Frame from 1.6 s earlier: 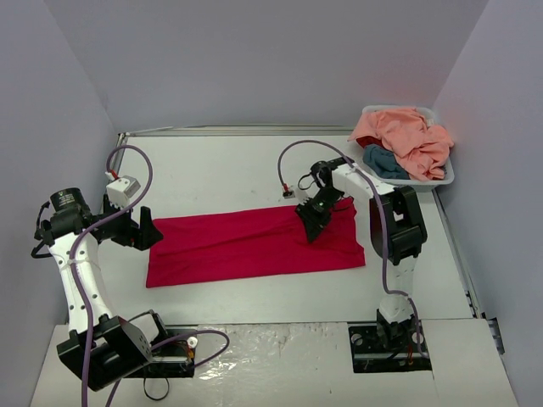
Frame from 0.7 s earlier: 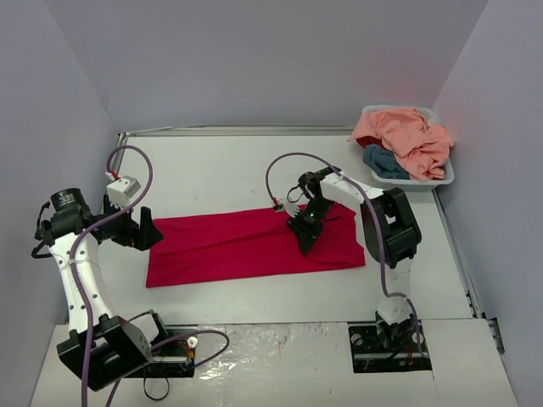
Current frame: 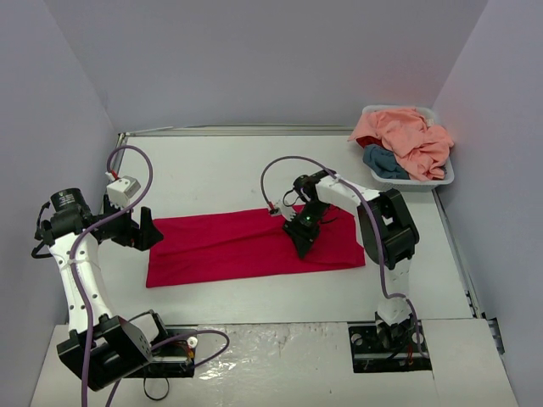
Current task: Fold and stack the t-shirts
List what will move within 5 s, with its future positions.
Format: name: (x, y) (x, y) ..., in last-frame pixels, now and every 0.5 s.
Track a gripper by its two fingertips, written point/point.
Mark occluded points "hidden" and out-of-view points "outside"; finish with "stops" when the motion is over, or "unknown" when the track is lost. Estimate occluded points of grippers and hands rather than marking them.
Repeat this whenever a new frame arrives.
red t-shirt: (256, 244) (256, 244) (256, 244) (256, 244) (254, 242) (252, 237) (244, 223) (237, 220) stops
robot's left gripper: (140, 228)/(163, 237) (139, 228)/(163, 237) (139, 228)/(163, 237) (139, 228)/(163, 237) (139, 228)/(163, 237) (131, 222)/(156, 232) (130, 225)/(154, 235) (131, 231)/(155, 240) (126, 225)/(152, 232) (112, 227)/(143, 232) (110, 231)/(142, 236)
robot's right gripper: (300, 258)/(301, 256) (300, 259)/(301, 256) (309, 249)/(310, 248) (335, 250)/(335, 249) (338, 250)/(338, 250) (334, 228)/(334, 228) (312, 184)/(312, 184) (299, 166)/(299, 166) (273, 157)/(273, 157) (228, 210)/(228, 210) (211, 249)/(211, 249)

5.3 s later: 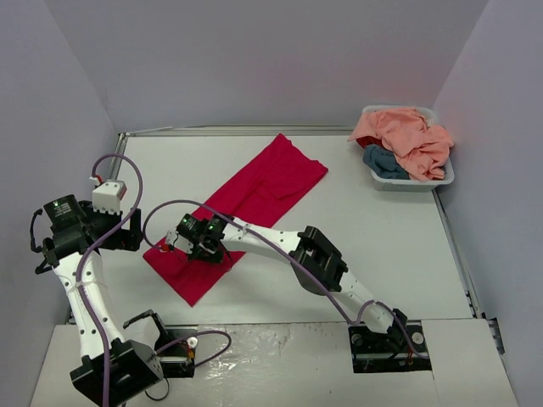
red t-shirt: (234, 218) (235, 220) (243, 228) (259, 220) (269, 215) (278, 210) (286, 205) stops
robot's right gripper: (214, 259)/(214, 259) (217, 264)/(217, 264) (235, 271)/(235, 271) (263, 262)/(263, 262) (286, 253)/(286, 253) (302, 242)/(302, 242) (307, 237)/(307, 237) (308, 234)/(308, 234) (299, 231)/(299, 231) (293, 245)/(293, 245) (294, 249)/(294, 249)

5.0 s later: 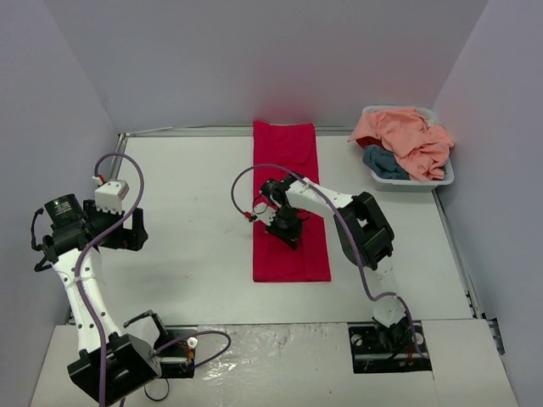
robot's left gripper: (116, 230)/(146, 236) (116, 230)/(146, 236) (116, 231)/(146, 236) (116, 231)/(146, 236) (118, 232)/(147, 238) (118, 233)/(147, 238) (118, 233)/(147, 238) (119, 233)/(148, 238) (119, 233)/(148, 238) (125, 233)/(153, 240) (144, 196)/(171, 214)
robot's right gripper: (293, 249)/(293, 249) (294, 241)/(294, 241) (294, 233)/(294, 233) (297, 239)/(297, 239) (292, 204)/(292, 204) (291, 203)/(291, 203) (292, 202)/(292, 202) (292, 195)/(292, 195) (293, 194)/(293, 194) (306, 178)/(306, 178) (338, 225)/(360, 208)

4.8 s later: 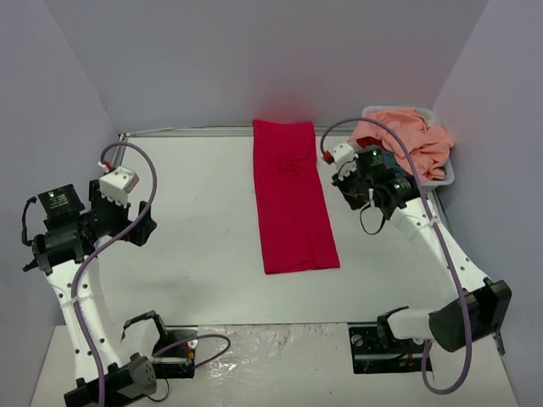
robot's left gripper: (127, 209)/(156, 223) (190, 199)/(209, 220) (199, 205)/(218, 227) (167, 204)/(193, 213) (163, 203)/(190, 208) (160, 212)/(187, 215) (147, 208)/(175, 205) stops
robot's right gripper: (343, 197)/(345, 196) (340, 220)/(364, 201) (338, 216)/(361, 200) (344, 206)/(371, 198) (349, 202)/(378, 197) (351, 201)/(380, 197) (347, 208)/(375, 203) (350, 221)/(377, 217) (350, 211)/(376, 208) stops

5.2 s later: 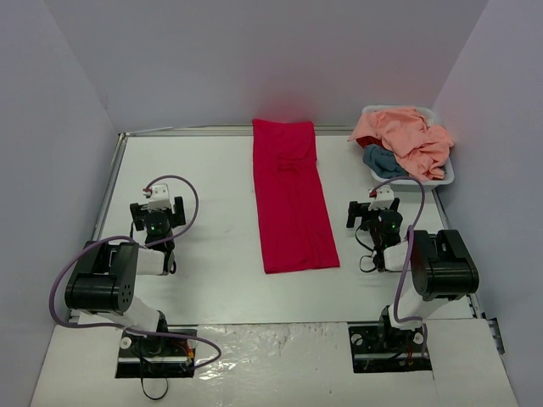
robot's left gripper: (144, 211)/(171, 206) (144, 211)/(171, 206) (144, 211)/(171, 206) (144, 211)/(171, 206) (142, 213)/(170, 207) (142, 212)/(169, 206) (142, 211)/(170, 205) (165, 180)/(196, 177) (196, 212)/(225, 212) (208, 255)/(232, 249) (217, 262)/(239, 257)
robot's right gripper: (351, 209)/(377, 206) (351, 209)/(377, 206) (351, 209)/(377, 206) (351, 208)/(377, 206) (352, 194)/(379, 191) (335, 175)/(363, 168) (310, 187)/(333, 182) (320, 193)/(345, 196) (316, 211)/(340, 214) (322, 226)/(344, 233) (329, 230)/(351, 240)

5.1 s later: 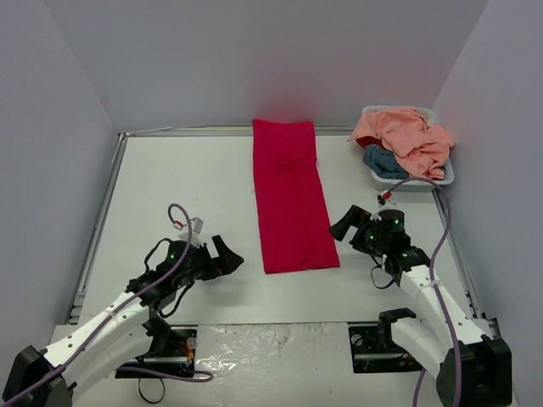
robot's left gripper: (219, 262)/(240, 257) (234, 268)/(252, 262) (247, 267)/(263, 261) (261, 267)/(273, 260) (268, 271)/(279, 265) (272, 272)/(279, 267) (257, 274)/(269, 268) (266, 268)/(275, 262) (269, 267)/(276, 263) (272, 267)/(272, 267) (268, 269)/(268, 268)
robot's right gripper: (329, 230)/(351, 240) (330, 232)/(351, 242) (329, 238)/(351, 248) (329, 239)/(351, 249) (329, 240)/(351, 250) (329, 240)/(351, 250) (330, 239)/(352, 250) (330, 239)/(352, 250) (330, 240)/(352, 250) (330, 240)/(352, 250) (328, 248)/(349, 259)

